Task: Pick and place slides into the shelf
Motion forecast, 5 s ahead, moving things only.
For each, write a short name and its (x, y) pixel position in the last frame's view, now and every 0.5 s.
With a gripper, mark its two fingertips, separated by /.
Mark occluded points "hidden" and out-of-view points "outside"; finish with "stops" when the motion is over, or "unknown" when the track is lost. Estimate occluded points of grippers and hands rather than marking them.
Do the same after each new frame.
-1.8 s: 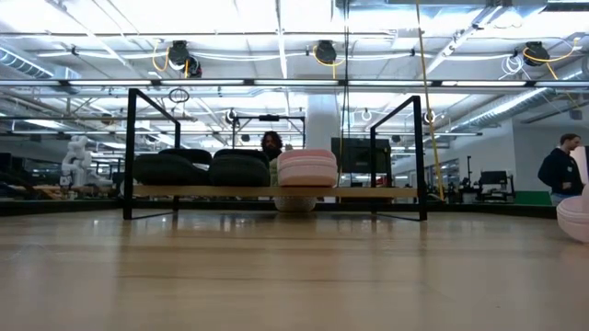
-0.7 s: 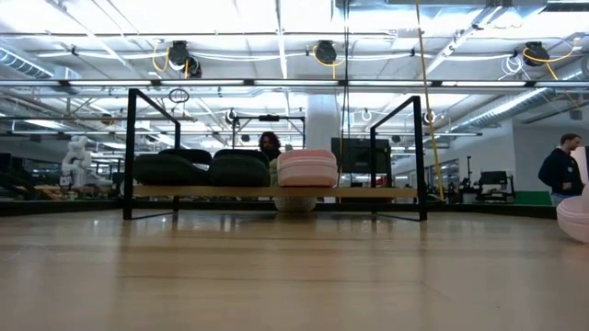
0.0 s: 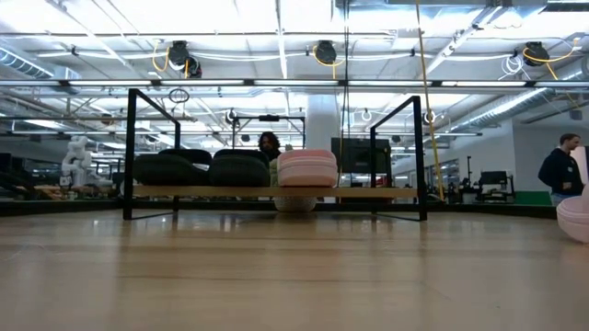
pink slide sandal: (578, 217) (583, 217) hidden (586, 213) (579, 211) (574, 209) (574, 209) (573, 204) (576, 193) (558, 130) (484, 57)
robot's right gripper: outside outside outside outside outside outside outside outside outside outside (486, 17)/(486, 17)

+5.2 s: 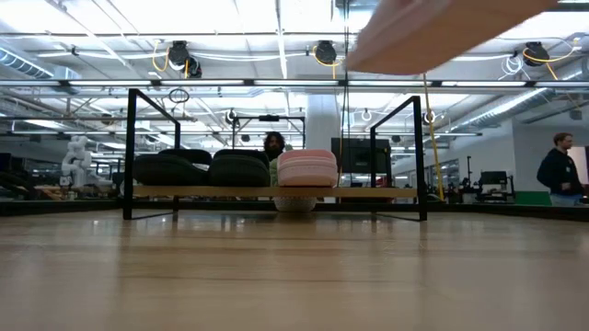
pink slide sandal: (440, 26) (378, 59) (362, 91) (365, 123) (365, 133) (370, 150) (372, 162) (370, 165) (371, 166) stops
robot's left gripper: outside outside outside (141, 10)/(147, 5) stops
robot's right gripper: (421, 15)/(421, 15) (366, 55)/(366, 55) (354, 86)/(354, 86) (358, 120)/(358, 120) (357, 123)/(357, 123) (366, 136)/(366, 136) (364, 151)/(364, 151) (363, 153)/(363, 153) (366, 158)/(366, 158) (369, 163)/(369, 159) (374, 165)/(373, 158)

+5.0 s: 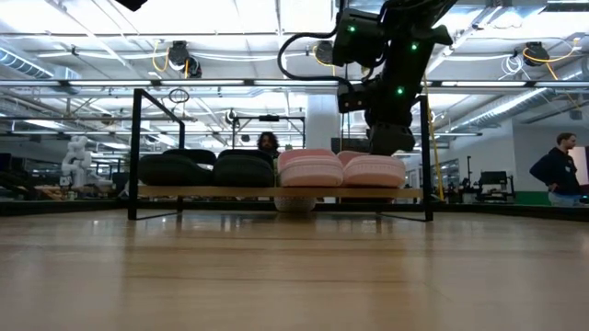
robot's left gripper: (142, 10)/(148, 4) (142, 10)/(148, 4) (141, 10)/(148, 4) (141, 9)/(148, 4) (142, 9)/(147, 4) (142, 9)/(147, 4) outside outside outside outside outside
robot's right gripper: (374, 165)/(373, 158) (379, 166)/(378, 158) (381, 165)/(379, 157) (386, 150)/(385, 143) (391, 148)/(390, 142) (386, 137)/(383, 131) (450, 68)/(434, 69) outside outside outside outside

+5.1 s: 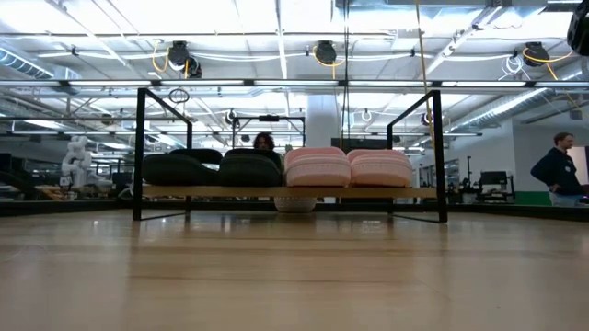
robot's left gripper: outside outside outside outside (166, 1)/outside (187, 42)/(184, 28) (173, 57)/(170, 42) (167, 42)/(163, 26) (177, 43)/(173, 28) (177, 41)/(173, 26) (173, 63)/(169, 49)
robot's right gripper: outside outside outside outside outside outside outside outside (532, 3)/(509, 21) (512, 37)/(491, 53) (502, 51)/(483, 66)

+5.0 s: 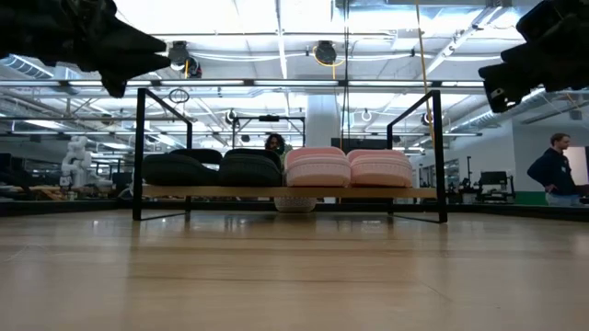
robot's left gripper: (173, 63)/(169, 49) (144, 60)/(137, 46) (134, 75)/(126, 64) (133, 100)/(126, 91) (130, 101)/(123, 89) (131, 113)/(128, 104) (131, 119)/(130, 113) stops
robot's right gripper: (502, 51)/(483, 66) (501, 63)/(483, 78) (491, 63)/(475, 77) (490, 56)/(474, 70) (460, 86)/(450, 98) (446, 109)/(441, 119) stops

